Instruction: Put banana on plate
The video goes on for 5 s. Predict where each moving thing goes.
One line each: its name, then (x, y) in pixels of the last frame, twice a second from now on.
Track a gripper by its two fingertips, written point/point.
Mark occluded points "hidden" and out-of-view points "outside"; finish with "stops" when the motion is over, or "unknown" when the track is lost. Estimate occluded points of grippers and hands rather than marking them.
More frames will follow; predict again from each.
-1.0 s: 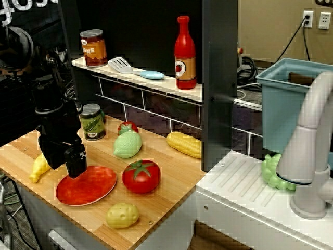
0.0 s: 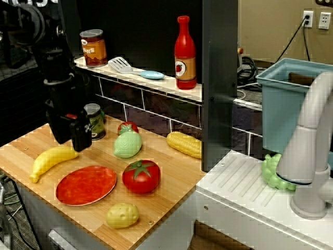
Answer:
yellow toy banana: (52, 159) (52, 159) (52, 159) (52, 159) (52, 159) (52, 158) (52, 158) (52, 158) (58, 149) (60, 146) (61, 162)
black robot gripper: (62, 142)/(81, 149) (56, 137)/(74, 145) (49, 137)/(66, 144) (42, 137)/(58, 144) (44, 142)/(60, 149) (47, 147)/(64, 155) (49, 152)/(67, 160) (52, 153)/(66, 161) (58, 146)/(72, 153) (60, 143)/(75, 150) (62, 158)/(77, 166)

